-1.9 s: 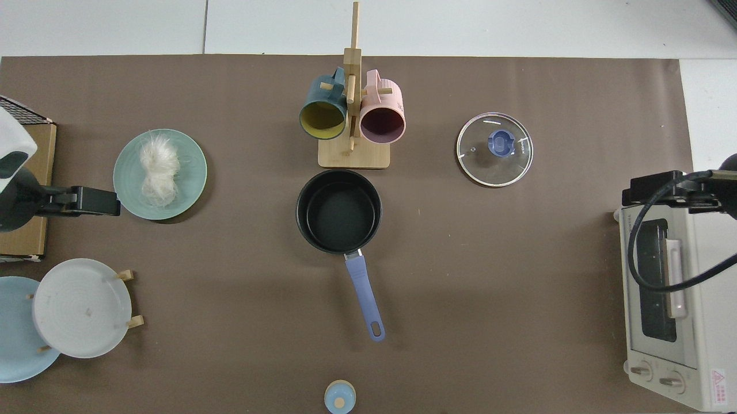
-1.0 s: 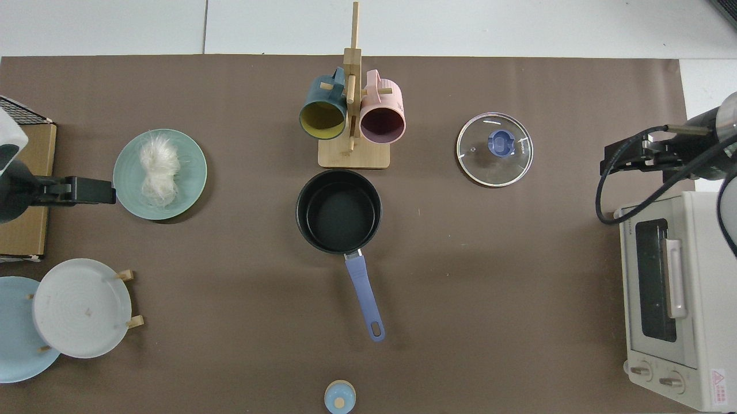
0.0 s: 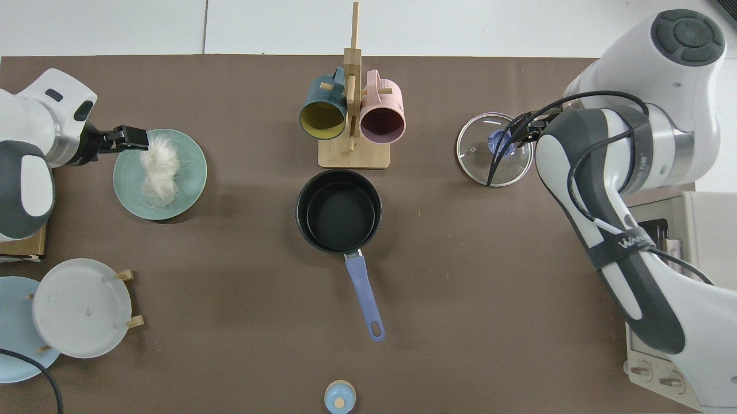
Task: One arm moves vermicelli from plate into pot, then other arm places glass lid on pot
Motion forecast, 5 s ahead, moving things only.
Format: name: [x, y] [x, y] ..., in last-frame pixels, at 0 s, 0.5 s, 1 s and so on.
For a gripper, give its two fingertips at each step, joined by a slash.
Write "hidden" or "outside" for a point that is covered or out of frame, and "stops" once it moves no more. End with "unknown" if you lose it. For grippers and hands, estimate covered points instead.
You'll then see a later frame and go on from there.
white vermicelli bundle: [160, 170] [160, 170] [160, 170] [159, 174] [164, 170] [226, 179] [317, 207] [343, 220] stops
glass lid with blue knob: [494, 149] [494, 149] [494, 149] [496, 149] [500, 144] [513, 141] [538, 155] [552, 171] [546, 181] [534, 203] [466, 225]
robot's left gripper: [144, 146]/[98, 156] [176, 151]/[135, 162] [185, 157]/[146, 167] [181, 161]/[152, 167] [175, 154]/[156, 158] [227, 160]/[206, 167] [345, 193]/[326, 199] [357, 204]/[340, 209] [357, 209]/[340, 215] [359, 190]/[320, 203] [281, 172]/[231, 183]
robot's right gripper: [569, 140]/[522, 143] [541, 136]/[498, 139] [524, 134]/[484, 138] [519, 140]/[483, 143] [508, 139]/[489, 141] [526, 131]/[506, 133] [550, 147]/[530, 151] [565, 164]/[544, 168] [557, 170]/[537, 174] [545, 196]/[526, 199] [482, 217]/[461, 217]

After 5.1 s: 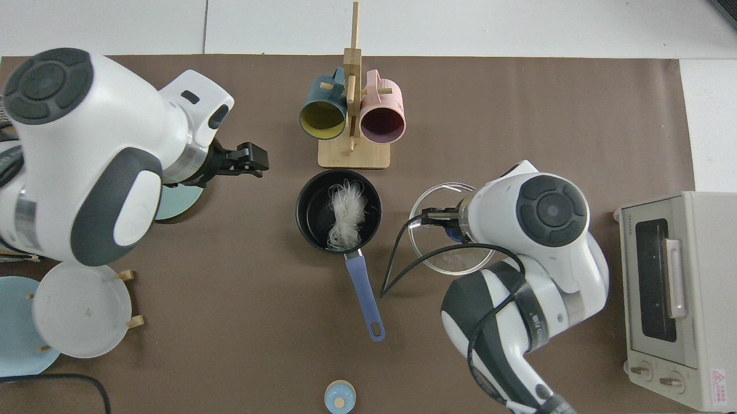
glass lid with blue knob: [454, 229] [383, 241] hidden hidden hidden hidden hidden hidden hidden [340, 210] [340, 210]
robot's left gripper: [260, 171]/[209, 182] [113, 185]/[51, 190] [110, 191]/[49, 192] stops
robot's right gripper: [469, 222]/[448, 220] [397, 235]/[377, 230] [351, 220]/[331, 213] [353, 209]/[334, 203] [352, 208]/[333, 202] [352, 207]/[334, 199] [353, 206]/[334, 198] [360, 204]/[323, 189] [362, 202]/[315, 184] [434, 187]/[381, 174] [550, 183]/[494, 179]

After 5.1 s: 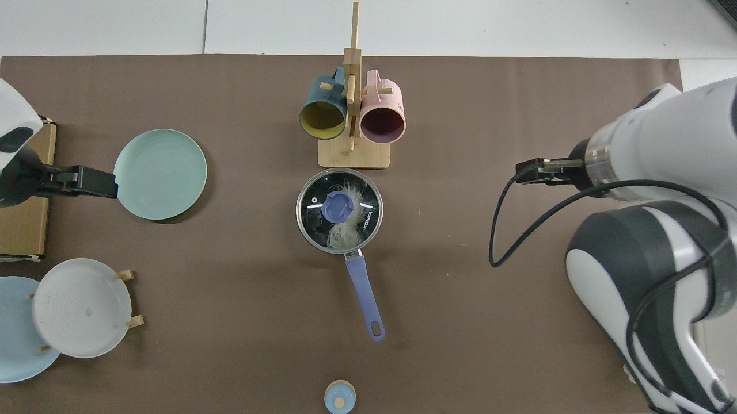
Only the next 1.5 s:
robot's right gripper: [581, 179]/[525, 178] [673, 186]/[612, 186] [731, 195]/[664, 194] [731, 193]/[666, 191]

